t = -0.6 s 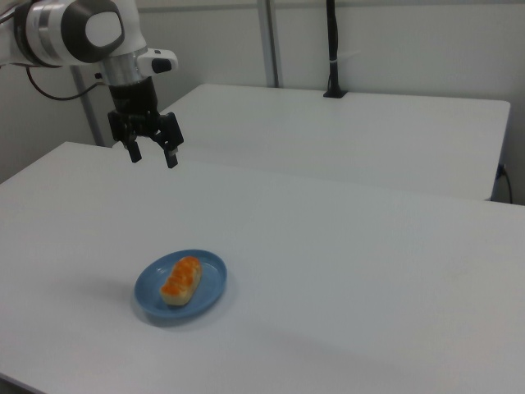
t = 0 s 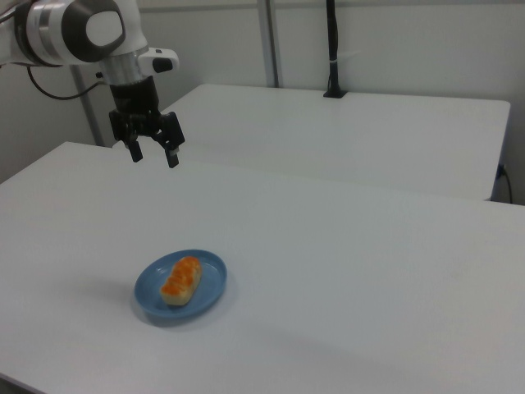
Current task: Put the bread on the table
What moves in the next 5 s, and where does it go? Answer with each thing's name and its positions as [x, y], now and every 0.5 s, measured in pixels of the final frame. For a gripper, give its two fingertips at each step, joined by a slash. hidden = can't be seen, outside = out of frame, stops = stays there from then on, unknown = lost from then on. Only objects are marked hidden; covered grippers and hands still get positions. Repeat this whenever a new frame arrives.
orange-topped bread roll: [181, 281] [181, 281] [181, 281] [189, 269] [196, 257] [210, 253] [250, 278] [289, 303] [296, 307] stops
gripper: [173, 167]/[140, 162] [174, 213]/[139, 208] [190, 278]/[156, 272] [196, 288]/[170, 283] [184, 282]/[176, 281] [217, 254]/[209, 253] [277, 290]/[266, 288] [310, 316]/[287, 311] [303, 268]/[263, 262] [211, 191]/[179, 188] [175, 169]/[144, 163]

